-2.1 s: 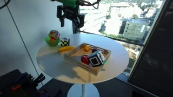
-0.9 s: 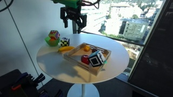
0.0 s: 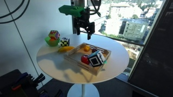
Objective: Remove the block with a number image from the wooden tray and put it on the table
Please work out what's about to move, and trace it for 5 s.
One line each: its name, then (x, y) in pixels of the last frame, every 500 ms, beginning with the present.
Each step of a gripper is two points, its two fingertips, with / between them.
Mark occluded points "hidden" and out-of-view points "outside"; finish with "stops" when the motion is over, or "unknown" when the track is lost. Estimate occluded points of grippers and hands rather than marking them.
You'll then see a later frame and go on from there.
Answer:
blue, black and white soft block: (96, 58) (96, 58) (96, 58) (96, 58) (96, 58) (97, 59) (97, 59) (97, 59) (98, 60) (99, 60) (98, 54)
gripper: (88, 39)/(79, 35) (95, 41)/(85, 37) (96, 45)/(86, 41) (99, 50)/(88, 46) (101, 52)/(90, 49) (103, 55)/(92, 51) (104, 56)/(93, 53) (104, 58)/(93, 54) (101, 58)/(96, 56) (99, 57)/(98, 56) (99, 50)/(98, 50)

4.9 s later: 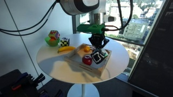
blue, black and white soft block: (99, 56) (96, 47) (91, 40) (82, 36) (75, 36) (69, 40) (67, 42) (66, 42) stops
gripper: (99, 53)/(98, 52) (96, 43)/(95, 43) (90, 37)/(89, 36) (83, 33)/(81, 33) (75, 32)/(74, 32) (69, 37)/(68, 37) (66, 39)/(66, 39) stops

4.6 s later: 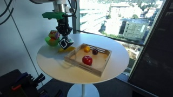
blue, black and white soft block: (66, 43) (65, 43) (65, 43) (64, 44) (64, 46) (63, 48) (62, 50) (63, 51) (64, 51) stops
gripper: (66, 40)/(65, 40) (65, 40)/(65, 40) (64, 40)/(63, 40) (64, 41)/(63, 41) (63, 44)/(62, 43) (62, 46)/(61, 46) (64, 47)/(59, 45) (64, 45)/(57, 42) (64, 40)/(57, 38) (61, 37)/(53, 35) (56, 33)/(48, 32)

